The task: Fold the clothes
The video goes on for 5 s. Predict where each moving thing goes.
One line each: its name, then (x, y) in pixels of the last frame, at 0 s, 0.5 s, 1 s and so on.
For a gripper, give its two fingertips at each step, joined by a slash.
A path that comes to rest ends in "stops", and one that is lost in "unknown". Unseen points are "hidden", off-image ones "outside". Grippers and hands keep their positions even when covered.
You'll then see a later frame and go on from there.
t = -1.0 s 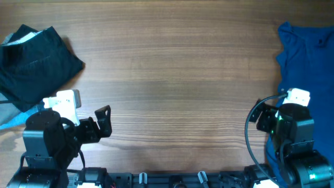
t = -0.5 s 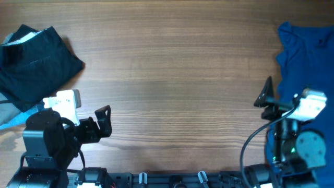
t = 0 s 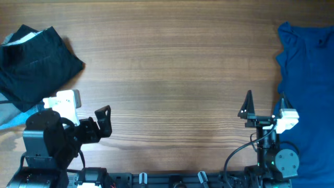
robot's left gripper: (77, 111)/(108, 108) (77, 111)/(108, 108) (77, 111)/(108, 108) (77, 111)/(108, 108) (77, 111)/(108, 108) (70, 116)/(102, 111) (78, 102)/(106, 99) (82, 102)/(109, 99) stops
robot's right gripper: (249, 91)/(280, 92) (231, 98)/(259, 94) stops

